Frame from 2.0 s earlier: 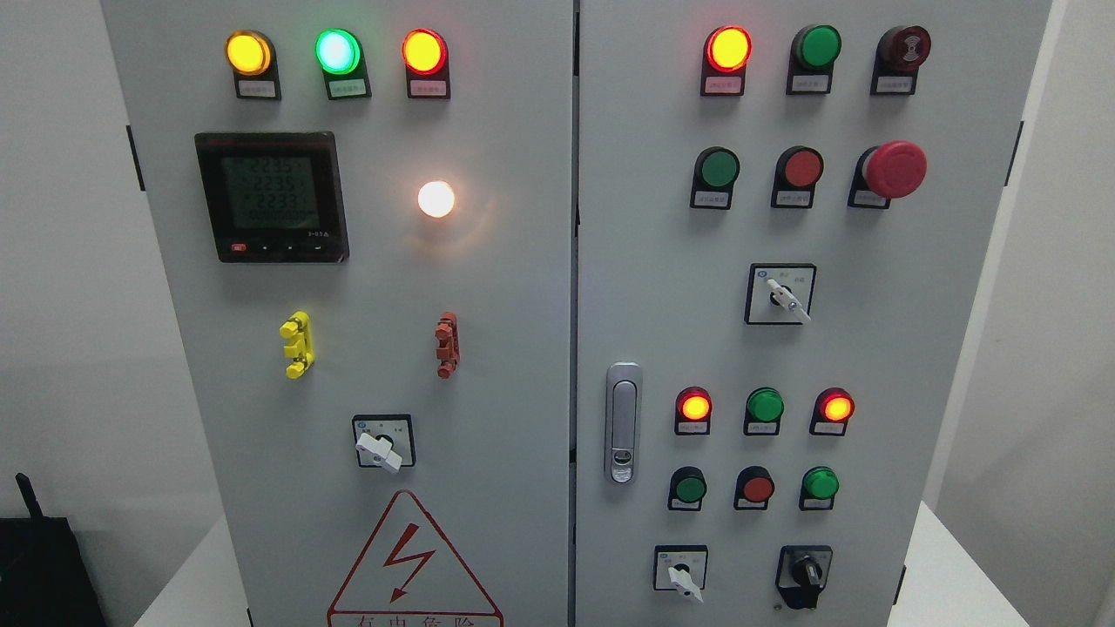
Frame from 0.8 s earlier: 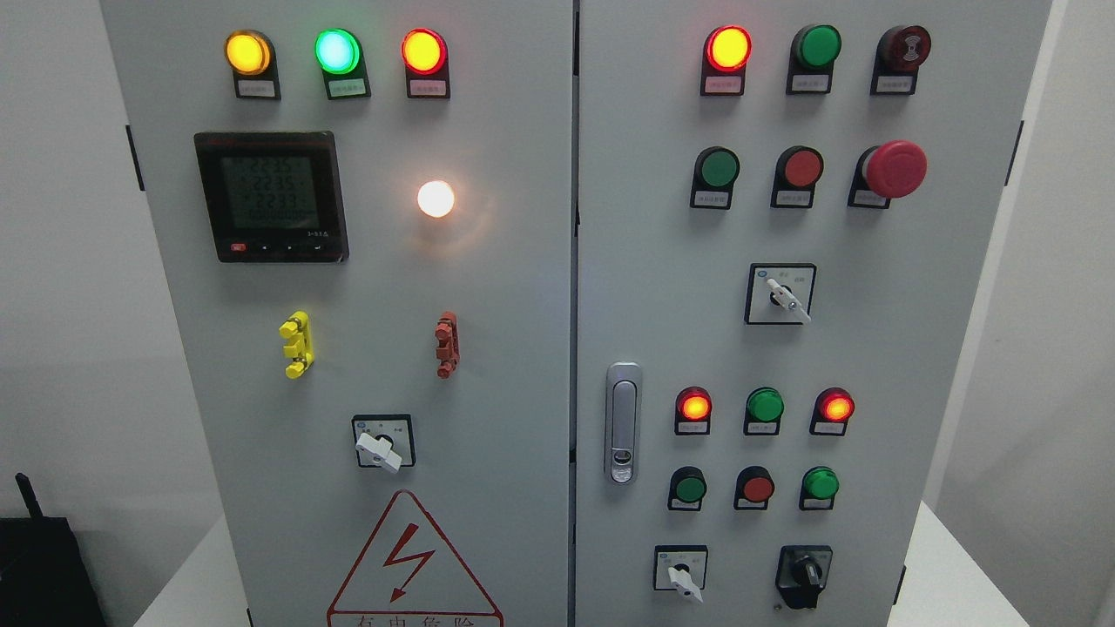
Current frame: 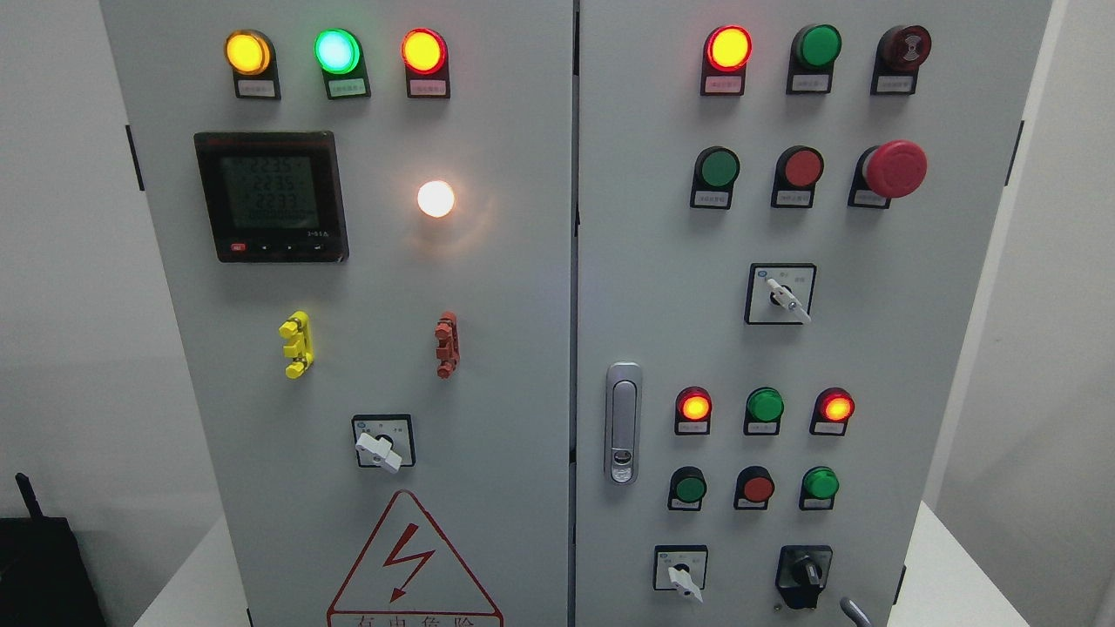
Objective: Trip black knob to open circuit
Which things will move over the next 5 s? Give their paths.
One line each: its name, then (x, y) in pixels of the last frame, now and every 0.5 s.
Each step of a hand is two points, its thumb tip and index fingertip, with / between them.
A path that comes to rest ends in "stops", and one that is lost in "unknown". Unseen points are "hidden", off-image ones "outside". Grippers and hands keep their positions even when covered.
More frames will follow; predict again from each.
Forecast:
robot hand: (840, 625)/(845, 603) (834, 625)/(840, 597) (824, 625)/(830, 598) (817, 625)/(822, 599) stops

